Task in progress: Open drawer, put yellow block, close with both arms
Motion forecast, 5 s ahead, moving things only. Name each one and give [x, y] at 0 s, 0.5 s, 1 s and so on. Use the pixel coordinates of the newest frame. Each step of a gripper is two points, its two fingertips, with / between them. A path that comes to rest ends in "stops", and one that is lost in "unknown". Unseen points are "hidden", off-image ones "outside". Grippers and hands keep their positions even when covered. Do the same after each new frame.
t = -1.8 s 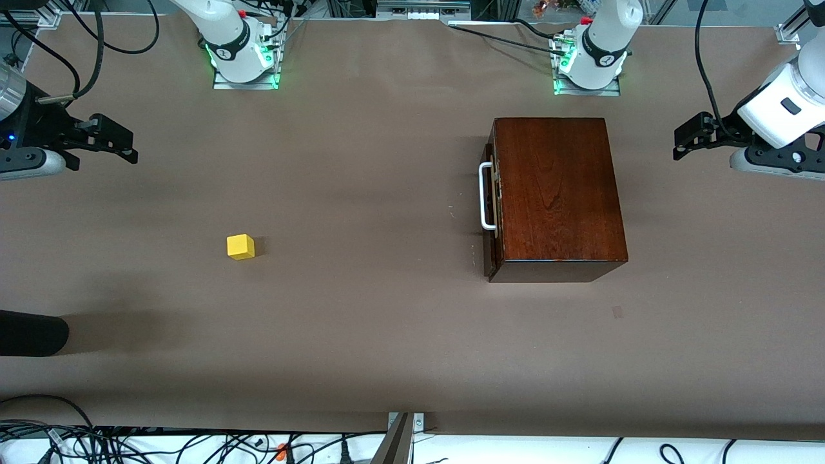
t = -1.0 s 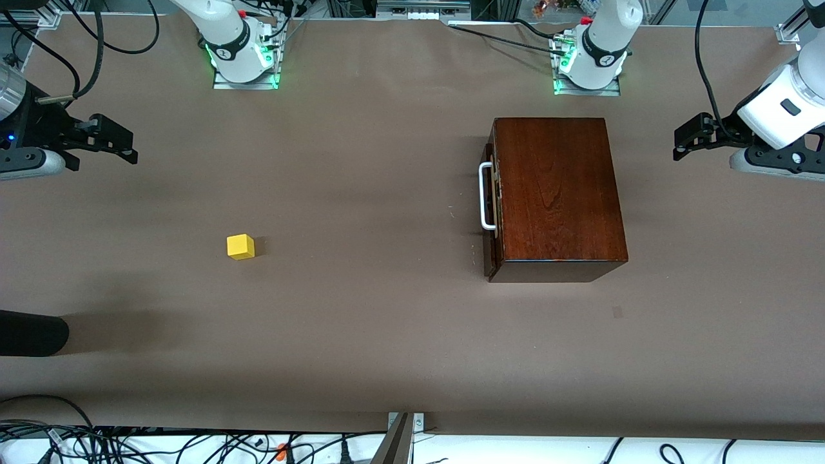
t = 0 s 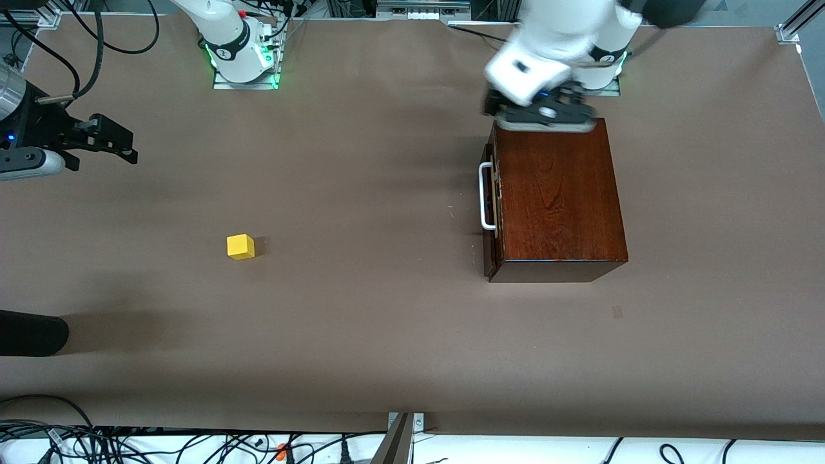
wooden drawer with white handle: [541, 198] [541, 198] [541, 198] [541, 198] [541, 198] [541, 198] [540, 198] [530, 198] [519, 198] [500, 198] [480, 198]
robot's left gripper: [495, 122]/[545, 123] [445, 143]/[488, 140] [445, 178]/[483, 176] [447, 191]/[483, 190] [451, 195]/[486, 194] [450, 199]/[484, 198] [448, 201]/[482, 199] [435, 201]/[470, 199] [424, 202]/[459, 199] [405, 202]/[440, 199] [390, 202]/[425, 199]

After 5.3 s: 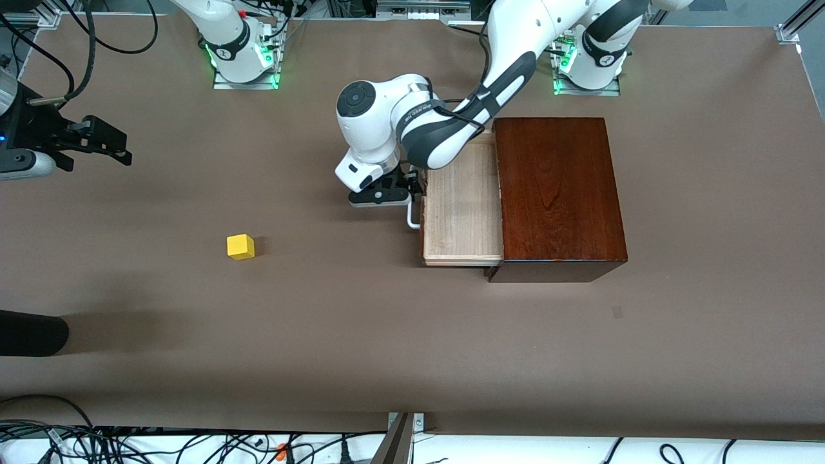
yellow block: [240, 246] [240, 246] [240, 246] [240, 246] [240, 246] [240, 246] [240, 246] [241, 246] [247, 245] [317, 233] [397, 212]
robot's left gripper: [376, 199]/[411, 197] [366, 196]/[403, 193] [443, 179]/[491, 174] [558, 200]/[607, 192] [653, 196]/[704, 197] [669, 182]/[720, 186] [668, 180]/[719, 184] [669, 177]/[721, 182] [677, 178]/[730, 181] stops
robot's right gripper: [74, 166]/[127, 160] [74, 169]/[127, 164] [80, 178]/[131, 174] [103, 199]/[151, 195] [141, 222]/[183, 217] [183, 244]/[220, 237] [212, 249]/[246, 242] [230, 252]/[255, 246] [235, 253]/[254, 246] [300, 248]/[315, 230] [392, 225]/[401, 204]

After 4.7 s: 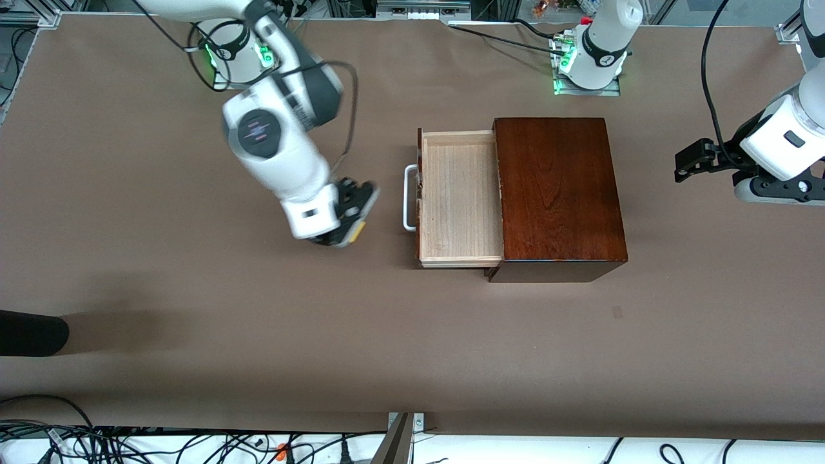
yellow block: [352, 227] [423, 202] [442, 188] [446, 187] [440, 194] stops
robot's left gripper: [678, 177]/[732, 180] [678, 177]/[732, 180] [678, 177]/[732, 180] [677, 177]/[731, 180] [675, 176]/[729, 180] [674, 176]/[727, 180] [672, 176]/[725, 181] [626, 166]/[678, 178] [484, 116]/[526, 145] [418, 108]/[437, 144] [401, 140]/[400, 174]
robot's right gripper: [341, 238]/[354, 218] [416, 216]/[423, 195] [444, 199]/[447, 180] [446, 198]/[447, 180] [437, 208]/[437, 189] [437, 219]/[437, 186] [384, 218]/[399, 179] [160, 247]/[209, 204] [39, 203]/[100, 170] [55, 153]/[112, 135] [93, 150]/[147, 143]

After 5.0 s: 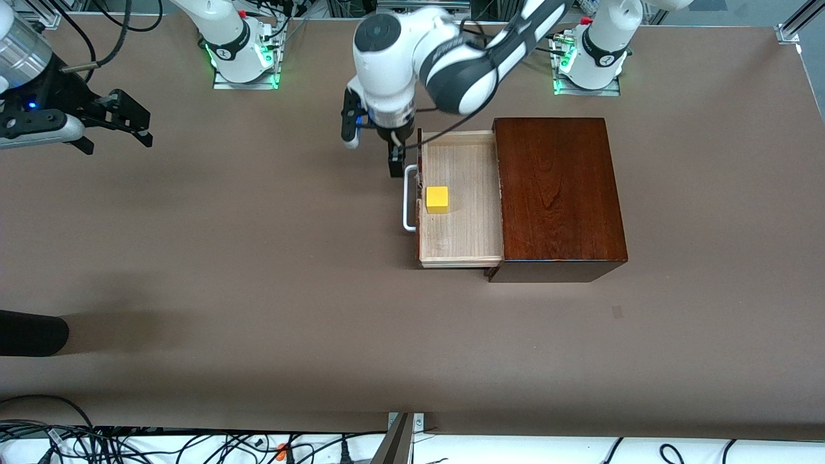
yellow block: [437, 200] [437, 200] [437, 200] [443, 199] [462, 198] [482, 198] hidden hidden hidden hidden hidden
wooden drawer with white handle: [465, 198] [465, 198] [466, 198] [472, 198] [490, 198] [510, 198] [534, 198] [541, 198] stops
robot's left gripper: [401, 141]/[400, 175] [406, 166]/[403, 198] [413, 179]/[413, 212] [416, 177]/[415, 210] [443, 176]/[444, 210] [457, 177]/[459, 211] [479, 181]/[485, 216] [489, 178]/[496, 213] [454, 166]/[471, 195] [442, 164]/[474, 185] [505, 184]/[556, 189]
robot's right gripper: [94, 150]/[147, 143] [91, 154]/[144, 149] [86, 161]/[139, 157] [78, 168]/[131, 166] [80, 175]/[133, 173] [78, 179]/[131, 176] [88, 180]/[138, 176] stops

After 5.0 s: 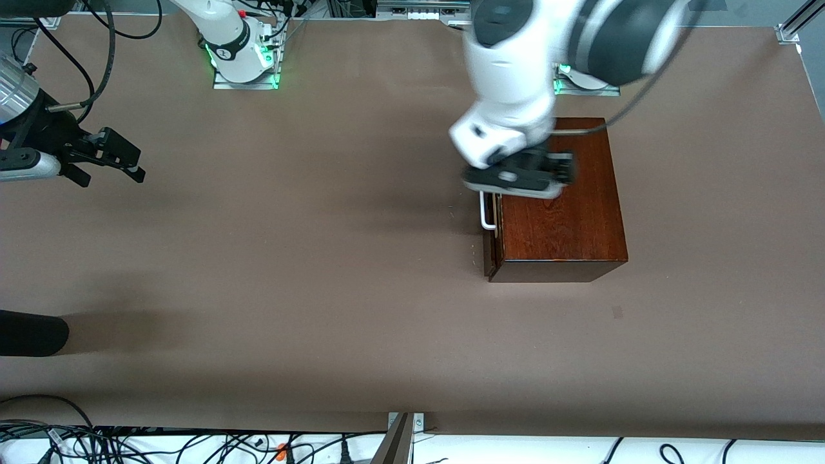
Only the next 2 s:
robot's left gripper: [507, 185]/[558, 189] [592, 170]/[647, 163] [659, 159]/[712, 162] [661, 161]/[713, 165] [667, 161]/[719, 164]

